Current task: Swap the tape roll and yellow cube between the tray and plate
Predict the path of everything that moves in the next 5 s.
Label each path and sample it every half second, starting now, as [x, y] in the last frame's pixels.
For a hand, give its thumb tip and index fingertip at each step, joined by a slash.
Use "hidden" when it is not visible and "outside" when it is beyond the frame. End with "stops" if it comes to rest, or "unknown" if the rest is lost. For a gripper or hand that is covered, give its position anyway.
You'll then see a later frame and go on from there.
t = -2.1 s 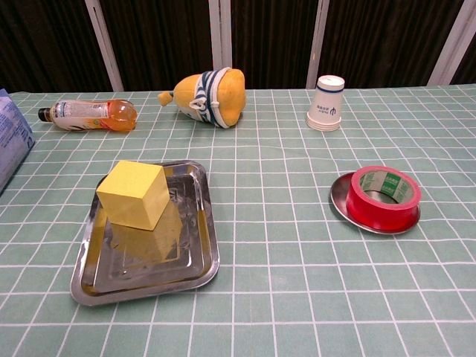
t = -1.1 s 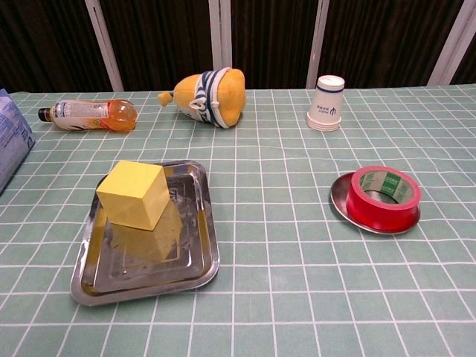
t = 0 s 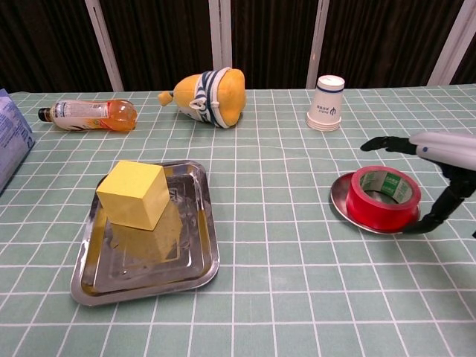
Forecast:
red tape roll: [383, 198] [383, 198] [371, 191] [310, 163] [291, 181] stops
yellow cube: [134, 194] [134, 194] [134, 194] [134, 194] [134, 194] [134, 194] [134, 194] [134, 194] [148, 185] [213, 186] [289, 222]
left robot hand: outside outside outside outside outside outside [29, 189]/[51, 123] [102, 214]/[141, 149] [149, 208]/[181, 163] [217, 208]/[247, 164] [291, 249]/[332, 190]
right robot hand: [403, 231]/[362, 148] [383, 225]/[348, 158] [371, 210]/[343, 161] [308, 182]/[285, 134] [311, 186]/[285, 126] [348, 166]/[312, 86] outside outside outside outside outside

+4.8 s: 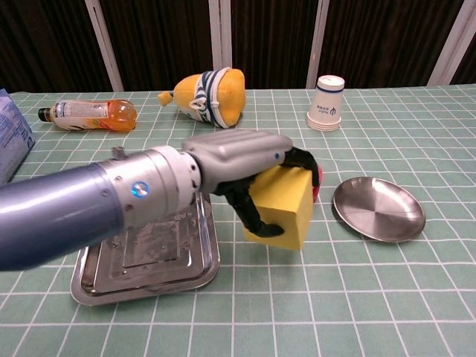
red tape roll: [291, 181] [291, 181] [291, 181] [291, 181] [291, 182] [272, 185] [176, 179] [126, 182] [139, 198] [145, 208] [145, 208]
yellow cube: [279, 208] [305, 244] stops
left robot hand: [282, 231]/[316, 184] [303, 276]/[356, 198] [293, 193]/[335, 112] [281, 195]/[312, 129] [290, 213]/[321, 150] [270, 215]/[301, 162] [174, 210]/[210, 155] [121, 213]/[162, 158] [127, 212]/[170, 149] [103, 177]/[141, 91] outside

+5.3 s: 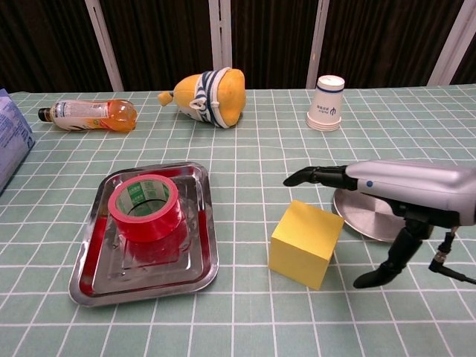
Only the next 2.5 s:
yellow cube: [305, 244] [306, 248] [321, 220] [367, 192] [387, 189] [382, 190]
right robot hand: [356, 284]/[285, 183] [330, 280]/[272, 201] [334, 246]/[289, 183] [378, 213]/[340, 161] [413, 198]/[371, 138] [427, 190]/[378, 112]

